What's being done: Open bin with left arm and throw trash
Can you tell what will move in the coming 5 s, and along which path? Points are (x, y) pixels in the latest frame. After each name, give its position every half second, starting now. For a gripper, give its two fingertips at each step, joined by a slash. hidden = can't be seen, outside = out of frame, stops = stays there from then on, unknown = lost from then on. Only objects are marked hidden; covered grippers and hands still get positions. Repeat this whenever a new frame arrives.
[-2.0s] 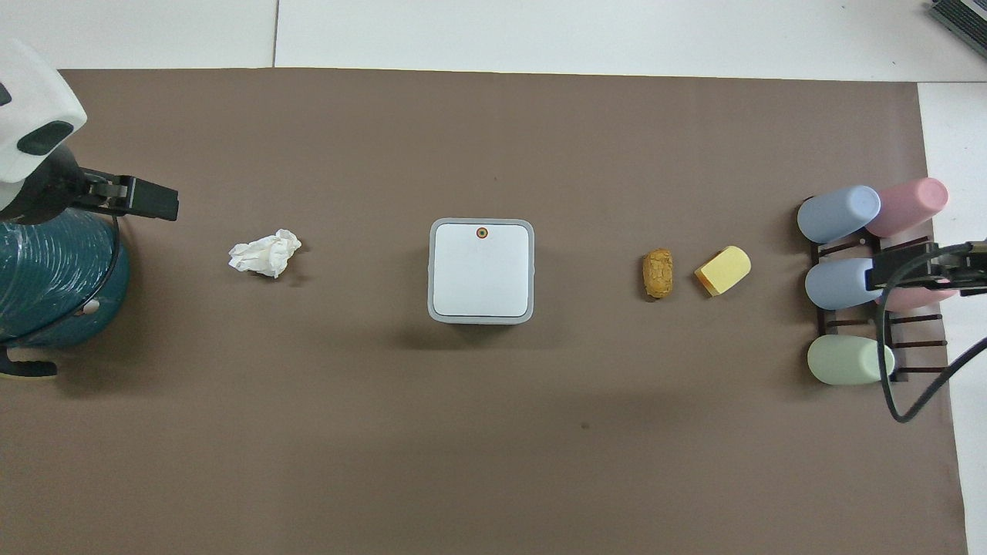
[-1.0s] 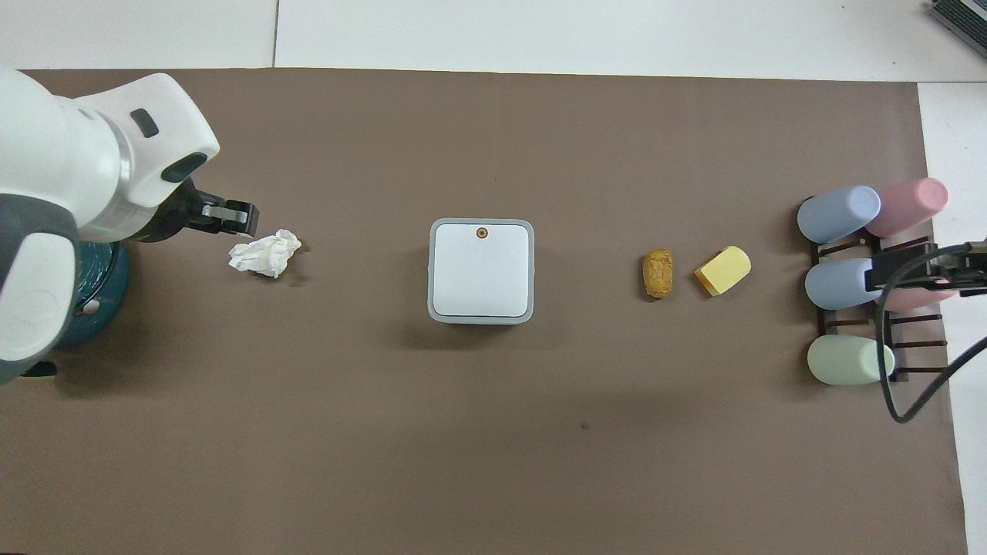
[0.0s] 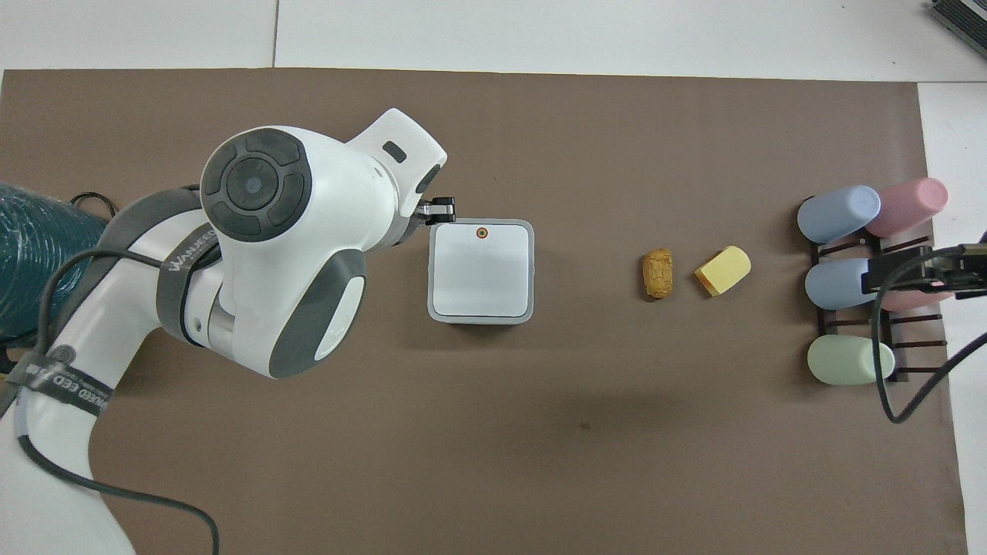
white bin lid: (481, 270) (481, 270) (481, 270) (481, 270) (481, 279) (481, 304) stops
yellow bread wedge: (723, 270) (723, 270) (723, 270) (723, 270) (723, 270) (723, 270) (723, 270) (724, 271) (727, 273) (733, 270) (672, 243)
robot's left gripper: (419, 213)/(418, 213) (454, 228)/(453, 228) (469, 234)/(469, 234) (476, 240)/(476, 240) (472, 233)/(471, 233) (396, 230)/(395, 230) (322, 206)/(302, 209) (266, 182)/(200, 184) (281, 222)/(222, 217) (290, 242)/(235, 232) (289, 247)/(246, 236)
robot's right gripper: (956, 288)/(869, 283) (948, 290)/(862, 286) (949, 291)/(862, 286) (948, 291)/(862, 287) (948, 291)/(862, 287) (927, 272)/(844, 269) (800, 243)/(734, 243) (749, 250)/(695, 247) (736, 265)/(711, 263) (733, 261)/(727, 261) (688, 225)/(681, 224)

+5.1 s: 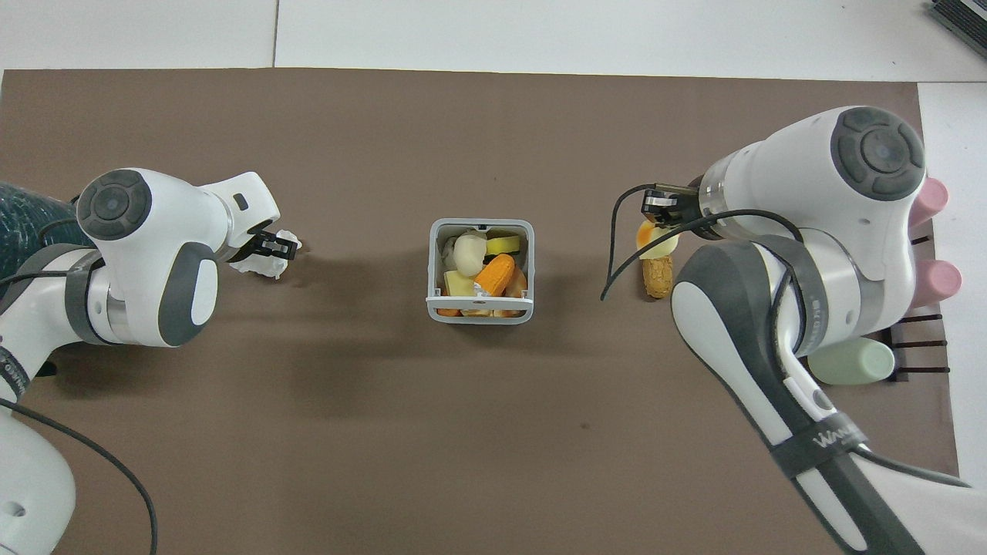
crumpled white tissue: (265, 253) (264, 243) (281, 227) (316, 221) (353, 224) (397, 230) (435, 249) (465, 273) stops
yellow bread wedge: (659, 237) (557, 240) (507, 255) (510, 262) (514, 257) stops
robot's left gripper: (286, 246)/(251, 238) (272, 232)/(270, 231) (294, 207)/(293, 206) (332, 199)/(330, 198) (363, 201)/(361, 201) (389, 196)/(387, 196) (467, 228)/(465, 229) (481, 246)/(465, 248) (491, 240)/(449, 246) (421, 201)/(378, 210) (319, 186)/(272, 193)
robot's right gripper: (662, 222)/(656, 220) (553, 219)/(546, 218) (505, 237)/(499, 236) (520, 243)/(476, 239) (541, 233)/(479, 226) (666, 177)/(603, 173) (725, 213)/(667, 215) (716, 244)/(662, 248) (702, 274)/(649, 279) (689, 267)/(636, 273) (669, 282)/(643, 286)

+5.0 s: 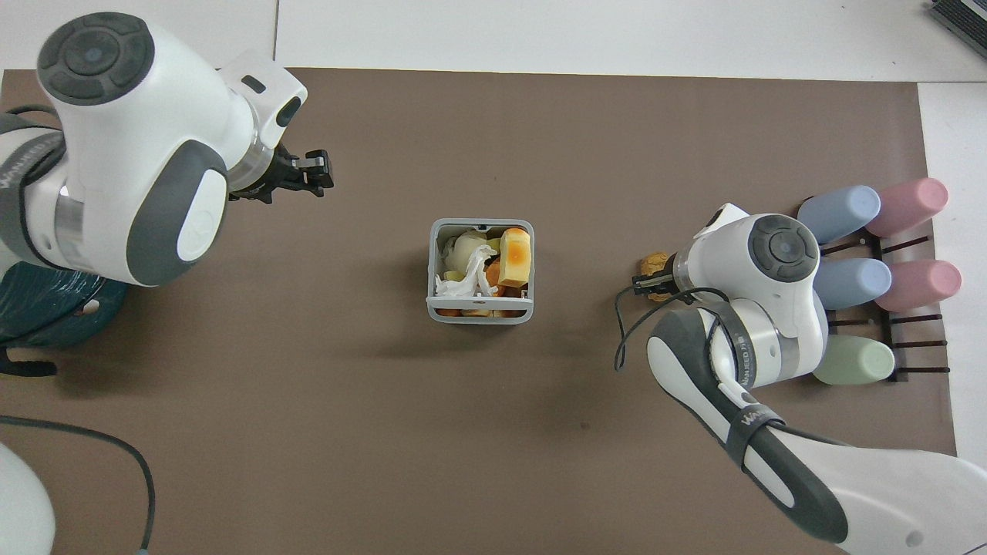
brown nugget: (659, 274) (648, 233) (573, 195) (497, 217) (471, 243) (465, 250) (460, 251) (453, 252) stops
robot's left gripper: (316, 186)/(268, 193) (234, 196)/(176, 195) (204, 213)/(121, 208) (197, 220)/(113, 214) (197, 221)/(113, 215) (198, 226)/(115, 221) (197, 226)/(114, 221) (197, 226)/(115, 221) (192, 220)/(109, 215) stops
robot's right gripper: (668, 282)/(644, 286) (655, 246)/(631, 245) (579, 208)/(553, 204) (504, 235)/(478, 230) (490, 259)/(465, 254) (491, 270)/(466, 265) (496, 268)/(461, 261) (502, 262)/(443, 250) (513, 245)/(450, 230) (667, 170)/(599, 162) (804, 176)/(730, 165)

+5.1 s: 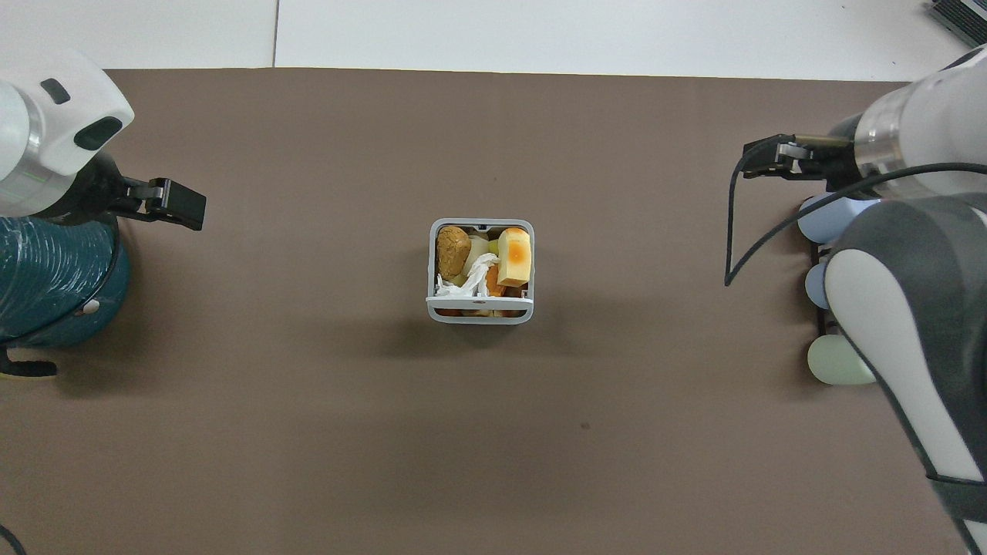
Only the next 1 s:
robot's right gripper: (827, 181)/(750, 169) (964, 231)/(876, 221) (975, 249)/(887, 242)

